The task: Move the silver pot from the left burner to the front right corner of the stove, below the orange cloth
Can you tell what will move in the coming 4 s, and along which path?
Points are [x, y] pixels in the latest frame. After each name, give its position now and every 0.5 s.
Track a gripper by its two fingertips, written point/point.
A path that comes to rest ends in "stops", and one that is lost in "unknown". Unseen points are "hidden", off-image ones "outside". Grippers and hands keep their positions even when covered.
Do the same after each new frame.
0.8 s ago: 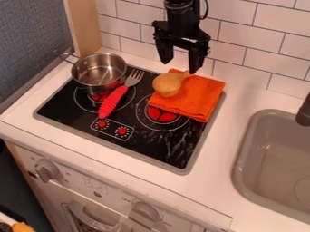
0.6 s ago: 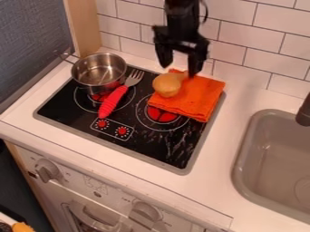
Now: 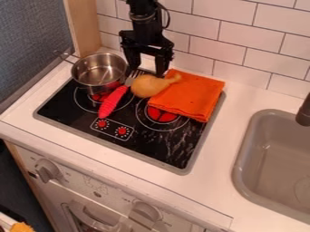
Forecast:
silver pot: [99, 74] [99, 74] [99, 74] [99, 74] [96, 63] [111, 57] [139, 85] [160, 123] [171, 133]
black robot gripper: [135, 69]/[159, 77] [119, 61]/[146, 69] [108, 69]/[136, 75] [114, 78]/[130, 81] [115, 65]/[125, 67] [133, 59]/[143, 62] [165, 89]/[175, 93] [188, 129]/[198, 133] [199, 139]/[208, 143]

